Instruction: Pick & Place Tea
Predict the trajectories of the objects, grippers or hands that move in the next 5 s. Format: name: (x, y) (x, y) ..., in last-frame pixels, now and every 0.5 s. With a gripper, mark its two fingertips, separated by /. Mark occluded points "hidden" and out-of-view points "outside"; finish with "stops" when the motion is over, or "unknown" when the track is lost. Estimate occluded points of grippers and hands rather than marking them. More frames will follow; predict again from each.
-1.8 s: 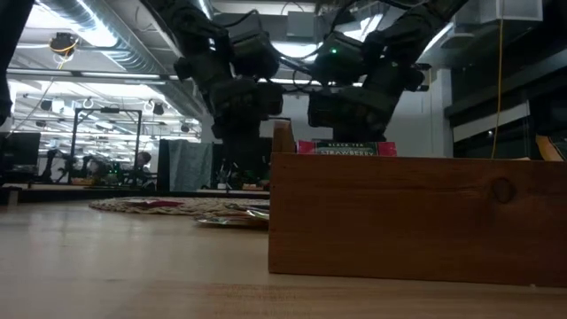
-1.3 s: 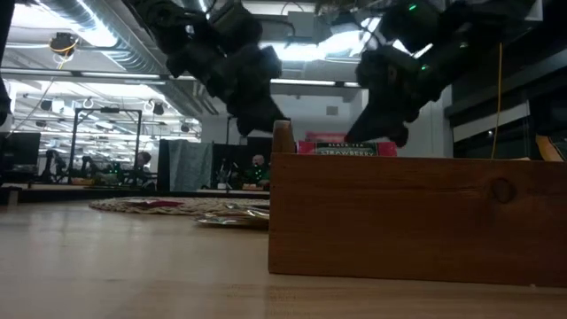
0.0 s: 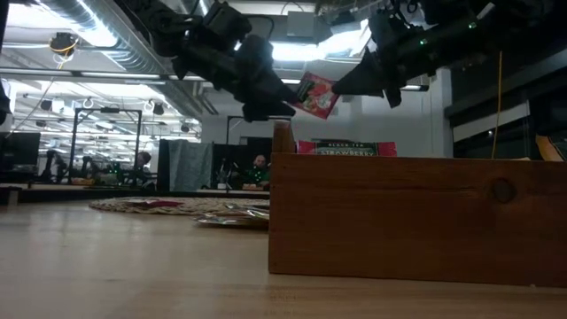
pink strawberry tea packet: (316, 95) (317, 94) (318, 89) (322, 66) (326, 44) (331, 51) (340, 99) (347, 137) (347, 175) (346, 191) (346, 191)
robot's left gripper: (295, 112)/(297, 99) (298, 104)/(299, 99) (299, 102)/(299, 102) (282, 110)/(282, 110) (275, 34)/(275, 34) (293, 45)/(293, 45) (293, 100)/(293, 100) (291, 98)/(289, 92) (300, 113)/(297, 95) (241, 134)/(239, 128) (198, 156)/(200, 153)
robot's right gripper: (333, 90)/(333, 90) (332, 89)/(332, 89) (333, 92)/(334, 94) (360, 126)/(361, 133) (422, 183)/(424, 186) (421, 184)/(423, 187) (420, 184)/(423, 187) (419, 184)/(421, 187) (419, 184)/(421, 187) (416, 182)/(418, 185) (353, 124)/(354, 129)

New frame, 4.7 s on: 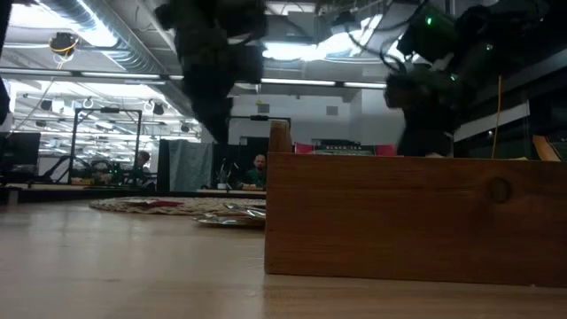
pink strawberry tea packet: (152, 204) (152, 204) (166, 204) (199, 204) (232, 205) (236, 204) (237, 204) (236, 203) (237, 203) (240, 201) (243, 191)
round woven mat: (188, 206) (188, 206) (194, 206) (211, 206) (227, 206) (227, 206) (226, 206) (225, 206) (225, 206) (225, 207) (219, 207)
robot's left gripper: (224, 144)/(223, 140) (173, 175)/(175, 173) (151, 206)/(152, 206) (223, 204)/(224, 203) (245, 172)/(246, 172) (216, 172)/(217, 171) (214, 186)/(219, 182) (211, 193)/(225, 179) (209, 211)/(219, 202) (216, 206)/(216, 206) (216, 185)/(216, 185)
robot's right gripper: (390, 162)/(392, 166) (335, 118)/(335, 121) (299, 119)/(299, 120) (299, 119)/(299, 119) (282, 154)/(282, 155) (268, 206)/(268, 206) (269, 212)/(270, 212) (262, 207)/(262, 207) (261, 207)/(262, 207) (261, 206)/(262, 207) (260, 195)/(262, 198)

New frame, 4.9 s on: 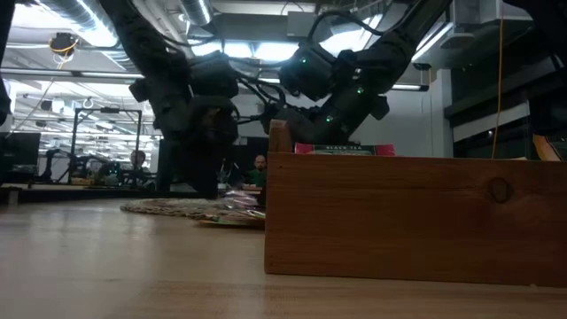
pink strawberry tea packet: (240, 198) (255, 163) (270, 128) (287, 97) (312, 77) (340, 55) (355, 79) (350, 94) (343, 111) (347, 154) (351, 196)
robot's left gripper: (213, 196)/(213, 196) (196, 161)/(196, 161) (217, 109)/(217, 109) (245, 90)/(245, 90) (270, 62)/(270, 62) (291, 43)/(291, 43) (292, 62)/(292, 62) (292, 74)/(292, 73) (287, 83)/(286, 78) (292, 104)/(290, 89) (288, 117)/(283, 107)
robot's right gripper: (260, 203)/(262, 205) (266, 129)/(267, 135) (348, 73)/(346, 80) (408, 114)/(408, 116) (421, 132)/(422, 132) (427, 155)/(428, 154) (423, 154)/(423, 154) (422, 153)/(423, 154) (421, 153)/(422, 154) (414, 149)/(414, 151) (435, 96)/(426, 106)

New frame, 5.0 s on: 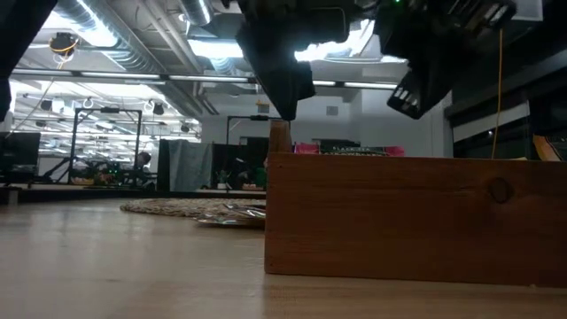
green and yellow tea packet: (241, 221) (241, 221) (241, 221) (241, 221) (241, 221) (240, 220) (235, 219) (226, 218) (202, 221) (179, 223) (165, 224)
red tea packet: (248, 214) (248, 214) (248, 214) (248, 214) (248, 214) (246, 214) (237, 213) (216, 213) (144, 215) (72, 216) (28, 217)
dark red tea packet: (259, 211) (259, 211) (259, 211) (259, 211) (259, 211) (258, 211) (252, 210) (237, 209) (182, 210) (126, 210) (93, 210)
shiny foil tea packet: (246, 218) (246, 218) (246, 218) (246, 218) (246, 218) (245, 218) (237, 216) (223, 216) (189, 217) (155, 218) (135, 219)
robot's left gripper: (288, 117)/(283, 107) (251, 161)/(246, 154) (270, 183)/(266, 178) (237, 184)/(231, 178) (305, 160)/(300, 155) (334, 172)/(331, 170) (337, 198)/(334, 195) (276, 246)/(273, 241) (88, 225)/(80, 217) (243, 98)/(241, 95) (265, 74)/(264, 71)
robot's right gripper: (435, 96)/(426, 106) (435, 120)/(430, 130) (442, 142)/(438, 150) (517, 166)/(513, 174) (488, 165)/(484, 173) (483, 181)/(477, 190) (458, 143)/(452, 154) (442, 97)/(435, 110) (448, 105)/(442, 116) (462, 141)/(455, 151) (474, 197)/(464, 207)

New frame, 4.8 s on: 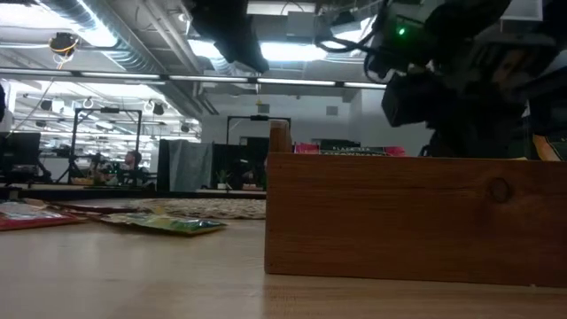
pink strawberry tea packet: (346, 191) (346, 191) (346, 191) (346, 191) (346, 191) (346, 191) (346, 191) (346, 191) (346, 191) (346, 191) (326, 192)
pink strawberry tea packet: (351, 196) (351, 196) (351, 196) (351, 196) (351, 196) (351, 196) (351, 196) (351, 196) (351, 196) (351, 196) (330, 195)
wooden tea box: (431, 216) (431, 216) (431, 216) (431, 216) (431, 216) (431, 216) (431, 216) (431, 216) (431, 216) (431, 216) (418, 210)
round woven mat: (219, 207) (219, 207) (219, 207) (219, 207) (219, 207) (217, 207) (188, 206) (159, 205) stops
robot's left gripper: (265, 70)/(263, 67) (267, 73)/(266, 70) (267, 73)/(266, 70) (263, 89)/(263, 87) (258, 161)/(258, 160) (247, 208)/(247, 208) (201, 218)/(202, 218) (161, 155)/(161, 155) (240, 53)/(240, 53) (244, 26)/(244, 26) (247, 29)/(247, 29)
robot's right gripper: (484, 186)/(475, 196) (475, 212)/(464, 222) (500, 239)/(492, 244) outside/(559, 218) (460, 93)/(453, 102) (442, 76)/(435, 86) (440, 77)/(433, 86) (439, 76)/(432, 85) outside/(528, 1) outside outside

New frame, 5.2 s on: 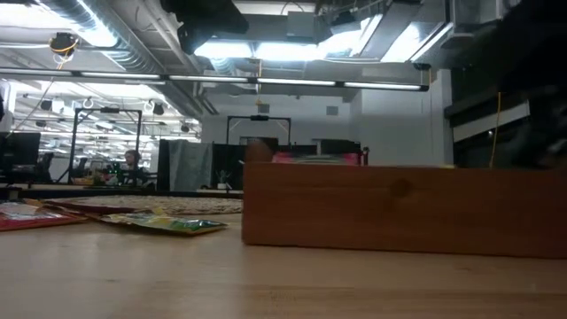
pink strawberry tea packet: (314, 192) (268, 191) (252, 190) stops
pink strawberry tea packet: (316, 195) (268, 192) (253, 191) stops
wooden tea box: (409, 206) (346, 199) (312, 197) stops
green and yellow tea packet: (165, 224) (152, 225) (151, 225) (151, 225) (151, 225) (151, 225) (153, 226) (165, 233) (177, 239) (194, 241) (204, 233)
shiny foil tea packet: (135, 219) (133, 219) (133, 219) (133, 219) (133, 219) (133, 219) (130, 220) (113, 223) (97, 226) (88, 230) (93, 234)
robot's left gripper: (247, 30)/(247, 30) (245, 32)/(245, 32) (233, 47)/(233, 46) (169, 34)/(169, 33) (129, 136)/(129, 135) (129, 191)/(120, 188) (154, 191)/(145, 190) (134, 226)/(127, 227) (141, 231)/(138, 231) (190, 221)/(189, 221) (199, 189)/(197, 188)
robot's right gripper: outside (476, 223)/(474, 223) (365, 172)/(365, 172) (405, 59)/(403, 62) (374, 62)/(373, 64) (375, 57)/(374, 59) (352, 87)/(352, 89) (327, 62)/(328, 64) (296, 118)/(297, 120) (258, 163)/(259, 165) (256, 258)/(258, 258)

